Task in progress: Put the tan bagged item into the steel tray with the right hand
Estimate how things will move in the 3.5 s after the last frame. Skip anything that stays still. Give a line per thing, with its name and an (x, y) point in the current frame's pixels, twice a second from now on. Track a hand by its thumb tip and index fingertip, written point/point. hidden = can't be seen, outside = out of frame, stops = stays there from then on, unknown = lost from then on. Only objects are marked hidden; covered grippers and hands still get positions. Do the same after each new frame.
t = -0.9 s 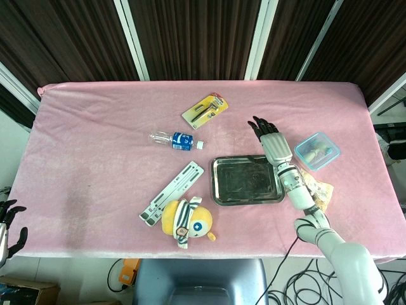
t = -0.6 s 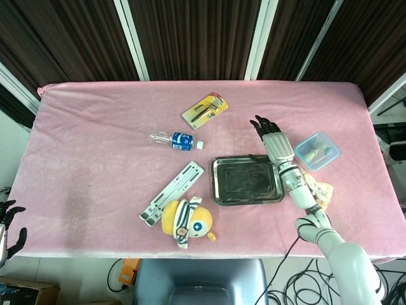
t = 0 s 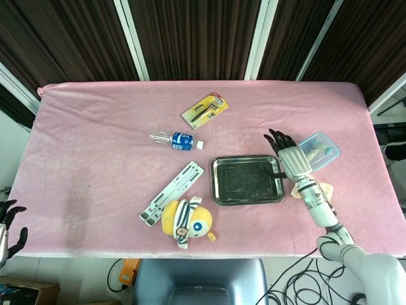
tan bagged item: (312, 191) (312, 191) (312, 191) (311, 190) (312, 190) (316, 193) (281, 180) (244, 182)
clear plastic box with blue lid: (317, 151) (317, 151) (317, 151) (317, 151) (318, 153) (326, 163) (320, 153) (319, 151)
right robot hand: (268, 175)/(265, 135) (297, 201)/(296, 165) (317, 205)/(315, 169) (316, 204)/(314, 170) (313, 198)/(310, 177) (313, 195)/(309, 184) (281, 183)/(274, 168) (251, 188)/(247, 153)

